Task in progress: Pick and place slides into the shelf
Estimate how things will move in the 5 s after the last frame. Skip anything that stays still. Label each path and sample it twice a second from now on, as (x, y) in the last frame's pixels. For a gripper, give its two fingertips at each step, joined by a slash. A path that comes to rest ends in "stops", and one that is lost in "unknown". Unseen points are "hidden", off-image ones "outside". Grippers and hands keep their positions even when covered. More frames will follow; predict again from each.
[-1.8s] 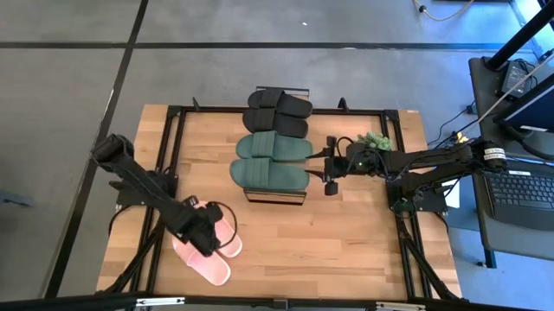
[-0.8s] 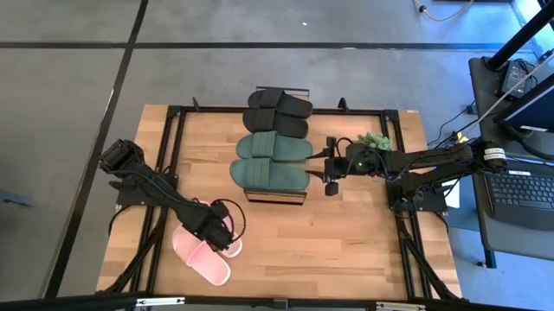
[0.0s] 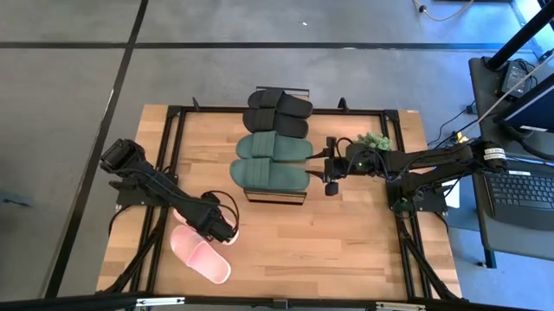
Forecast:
pink slide sandal: (206, 221) (206, 221) (205, 221) (204, 220) (204, 220) (206, 221) (207, 221) (218, 235) (226, 236) (227, 238) (226, 232)
robot's left gripper: (191, 213)/(199, 222) (194, 214)/(203, 224) (197, 216)/(205, 225) (189, 212)/(197, 219) (188, 212)/(193, 216) (187, 212)/(187, 212) (198, 211)/(198, 211) (208, 223)/(208, 224) (224, 214)/(224, 215) (223, 219)/(223, 219) (226, 212)/(226, 213)
robot's right gripper: (306, 171)/(306, 159) (306, 171)/(306, 159) (306, 171)/(306, 159) (306, 171)/(306, 159) (306, 172)/(306, 159) (306, 171)/(306, 159) (306, 171)/(306, 159) (306, 171)/(306, 159) (308, 172)/(307, 160) (309, 176)/(309, 164) (314, 178)/(314, 166)

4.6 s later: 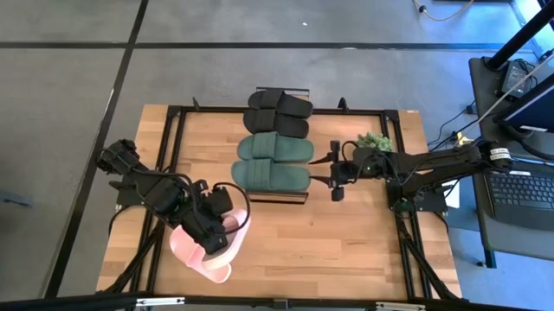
pink slide sandal: (227, 238) (226, 230) (235, 184) (245, 149) (249, 142) (248, 141) (250, 146) (252, 152) (254, 154) (256, 155) (261, 156)
robot's left gripper: (223, 219)/(223, 219) (226, 209)/(226, 209) (234, 160)/(234, 160) (237, 129)/(237, 129) (241, 122)/(241, 122) (241, 122)/(241, 122) (244, 127)/(244, 127) (246, 135)/(246, 135) (252, 136)/(253, 136) (252, 134)/(253, 137) (250, 134)/(254, 142)
robot's right gripper: (309, 176)/(309, 164) (317, 178)/(316, 165) (321, 173)/(322, 159) (305, 172)/(302, 159) (277, 178)/(271, 166) (267, 176)/(262, 165) (257, 184)/(251, 175) (254, 182)/(248, 173) (255, 184)/(250, 175) (256, 182)/(254, 179) (256, 179)/(254, 176)

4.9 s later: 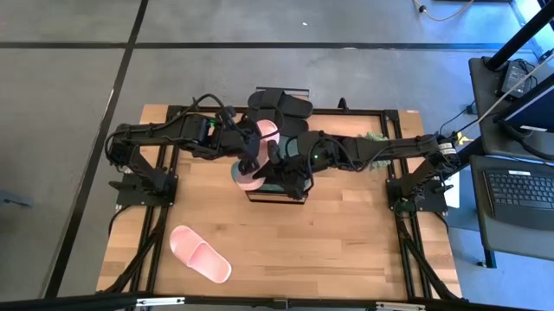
pink slide sandal: (256, 155) (280, 160) (303, 170) (325, 198) (341, 218) (341, 219) (342, 211) (340, 203) (337, 198) (333, 194) (331, 189)
robot's left gripper: (251, 135)/(254, 141) (237, 125)/(244, 138) (234, 122)/(240, 136) (224, 116)/(232, 129) (232, 126)/(238, 139) (236, 142)/(237, 155) (233, 147)/(234, 160) (229, 142)/(230, 156) stops
robot's right gripper: (256, 180)/(254, 177) (265, 180)/(262, 177) (313, 203)/(311, 200) (344, 226)/(342, 223) (354, 239)/(353, 236) (352, 241)/(352, 238) (356, 231)/(355, 227) (355, 222)/(354, 219) (346, 211)/(345, 207) (342, 210)/(341, 207) (341, 206)/(340, 199)

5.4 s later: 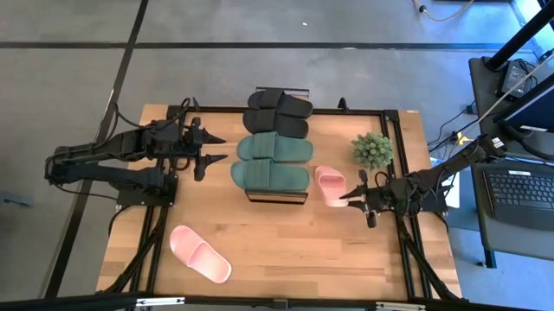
pink slide sandal: (331, 186) (331, 190) (326, 186) (320, 185) (316, 184) (313, 183) (310, 180) (308, 176) (303, 179) (300, 178) (297, 176)
robot's right gripper: (340, 203)/(340, 199) (341, 205)/(340, 201) (338, 201)/(337, 198) (334, 199)/(333, 196) (330, 200)/(329, 197) (326, 194)/(325, 190) (325, 197)/(323, 194) (327, 195)/(325, 192) (319, 197)/(317, 194) (319, 195)/(316, 190) (320, 194)/(314, 187)

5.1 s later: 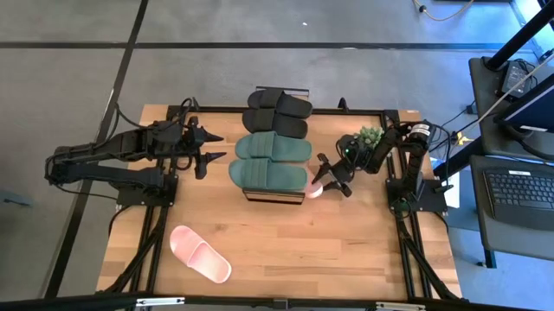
pink slide sandal: (296, 175) (295, 175) (293, 175) (292, 173) (287, 169) (283, 166) (281, 164) stops
robot's right gripper: (318, 192)/(312, 184) (319, 193)/(311, 181) (317, 190)/(309, 176) (318, 185)/(313, 170) (314, 181)/(311, 166) (313, 171)/(314, 155) (310, 164)/(312, 148) (313, 155)/(316, 140) (316, 148)/(321, 133) (313, 156)/(319, 140) (313, 186)/(313, 168)

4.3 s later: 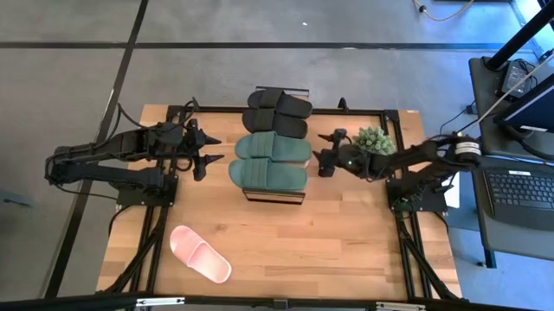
robot's left gripper: (222, 143)/(224, 155) (222, 143)/(224, 155) (222, 143)/(224, 155) (222, 143)/(224, 155) (222, 143)/(224, 155) (222, 143)/(224, 155) (222, 143)/(224, 155) (222, 143)/(224, 155) (219, 159)/(221, 169) (200, 180)/(208, 184) (189, 208)/(198, 211)
robot's right gripper: (313, 151)/(318, 135) (314, 172)/(318, 155) (312, 188)/(313, 171) (311, 176)/(316, 160) (304, 173)/(310, 157) (300, 171)/(305, 155) (303, 166)/(309, 151) (312, 164)/(318, 149) (322, 166)/(329, 150) (321, 170)/(328, 153) (320, 171)/(326, 155)

